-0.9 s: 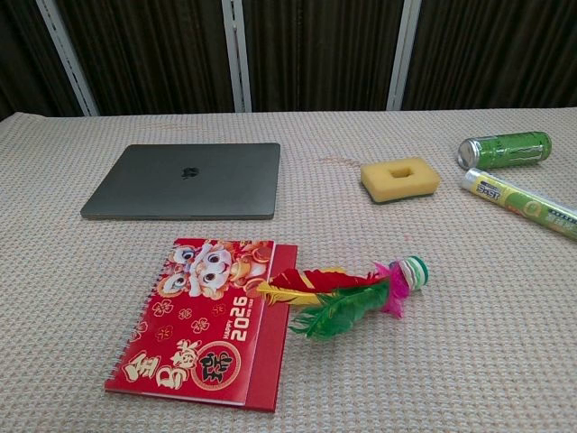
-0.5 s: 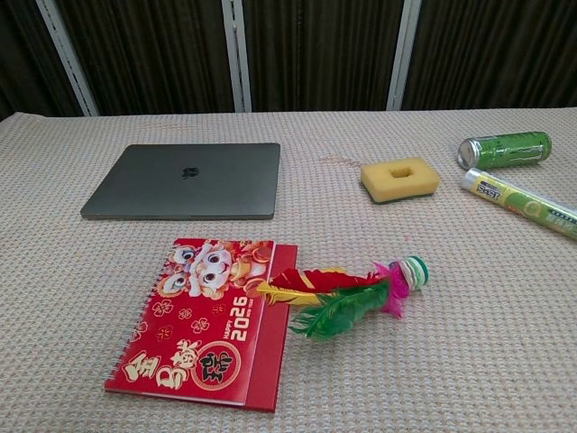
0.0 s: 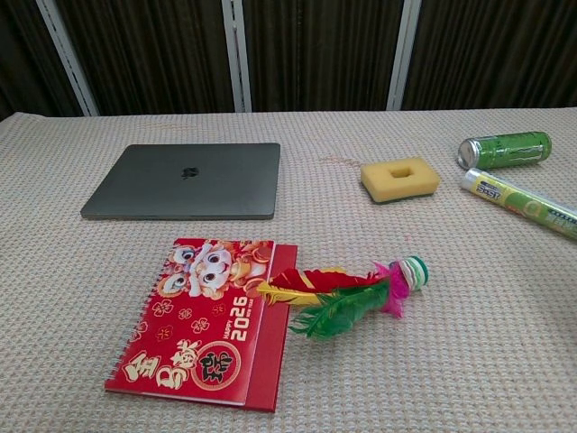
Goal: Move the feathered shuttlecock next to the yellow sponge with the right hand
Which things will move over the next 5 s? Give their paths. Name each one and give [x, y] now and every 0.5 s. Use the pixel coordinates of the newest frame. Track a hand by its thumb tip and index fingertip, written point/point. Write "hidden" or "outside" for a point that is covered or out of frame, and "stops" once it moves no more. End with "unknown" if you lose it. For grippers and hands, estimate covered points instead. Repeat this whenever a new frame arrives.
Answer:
feathered shuttlecock: [350, 294] [350, 294] [350, 294] [350, 294] [349, 294] [349, 295] [354, 286] [381, 241] [431, 190] [470, 183] [481, 188]
right robot hand: outside [491, 318]/[461, 259] [406, 326]/[378, 272] [367, 317]/[341, 271] [337, 309]/[317, 273] [328, 302]/[318, 279] [333, 288]/[329, 272] [373, 243]/[371, 227] [433, 188]/[433, 174] [473, 174]/[473, 164] [491, 178]/[493, 155]

